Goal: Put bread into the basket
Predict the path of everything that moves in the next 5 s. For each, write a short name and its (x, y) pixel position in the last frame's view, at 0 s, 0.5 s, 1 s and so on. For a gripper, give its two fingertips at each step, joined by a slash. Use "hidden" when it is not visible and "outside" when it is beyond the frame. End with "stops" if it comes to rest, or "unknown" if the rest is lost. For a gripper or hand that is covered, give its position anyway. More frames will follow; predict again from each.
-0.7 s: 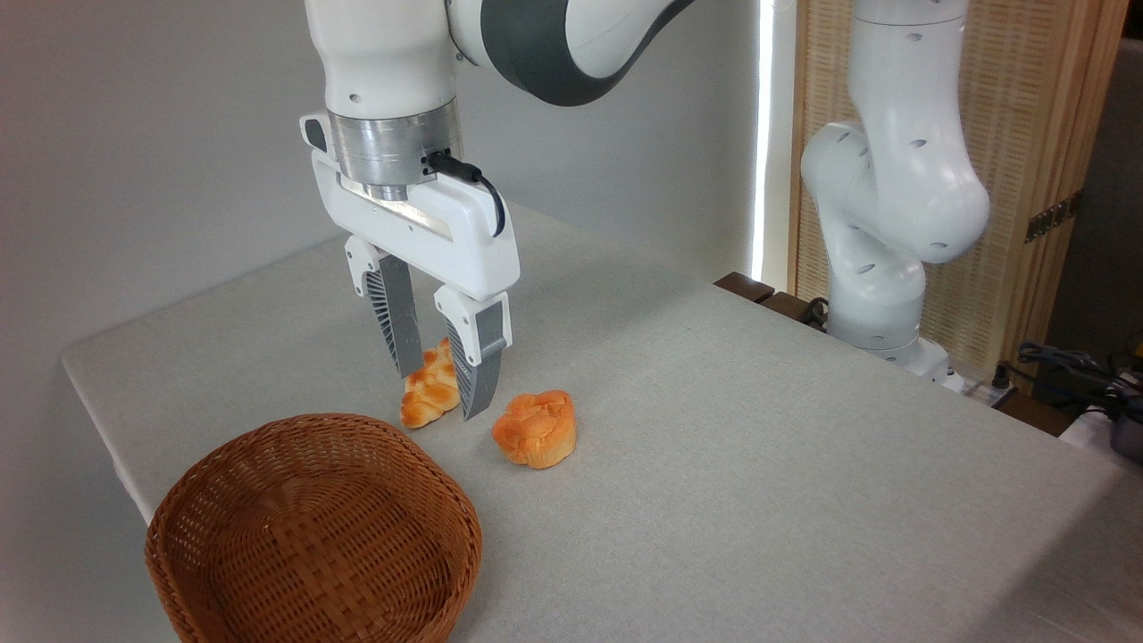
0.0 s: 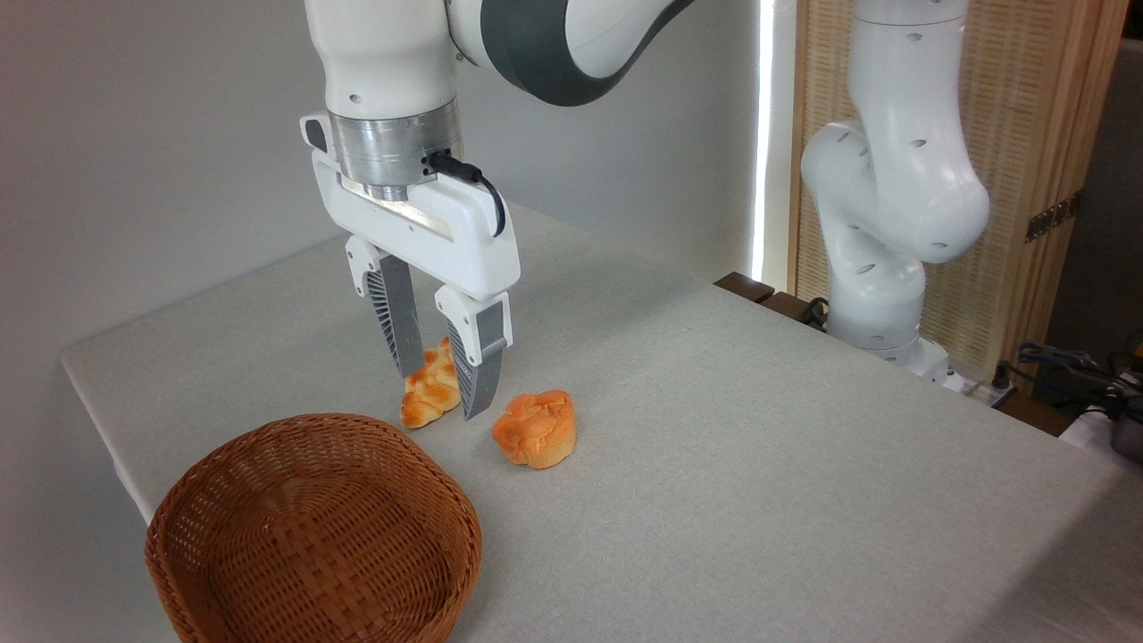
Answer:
white gripper with gray fingers: (411, 373)/(475, 414) (411, 373)/(475, 414) (411, 373)/(475, 414) (411, 373)/(475, 414) (411, 373)/(475, 414) (437, 377)/(495, 417) (463, 380)/(516, 419) (481, 394)/(532, 433) (498, 411)/(547, 449) (510, 425)/(558, 462) (505, 423)/(552, 459)

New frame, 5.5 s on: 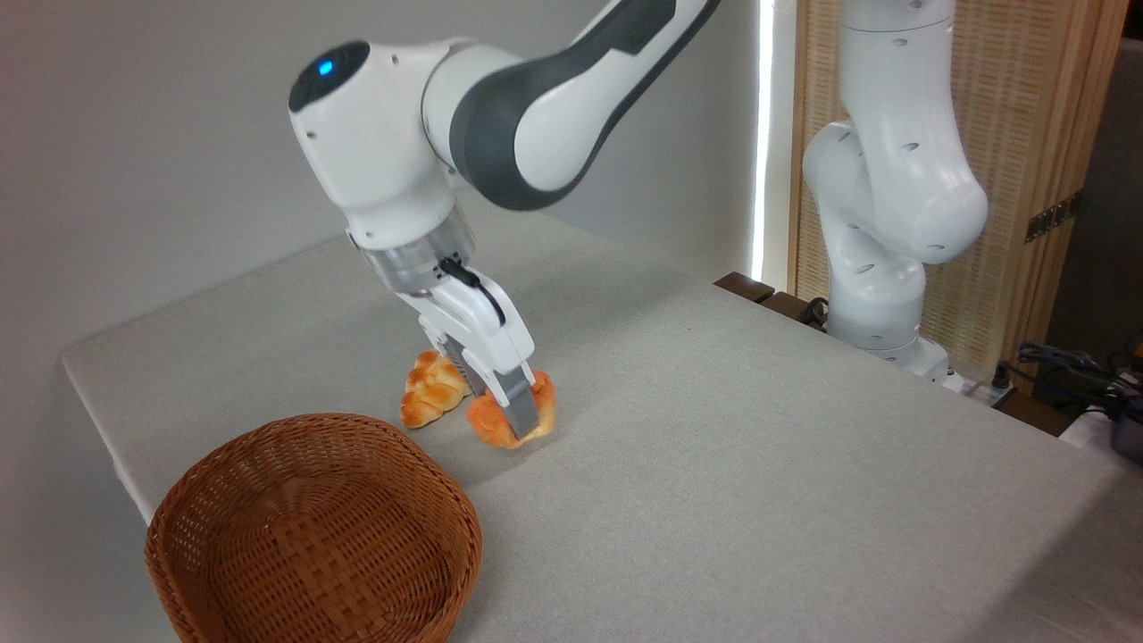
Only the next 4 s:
round orange bread roll: (513, 411) (409, 416) (369, 442) (371, 482) (371, 496) stops
white gripper with gray fingers: (486, 400)/(527, 434) (385, 404)/(422, 444) (340, 407)/(380, 453) (332, 410)/(379, 460) (356, 380)/(411, 429) (392, 354)/(455, 398) (397, 355)/(461, 400) stops

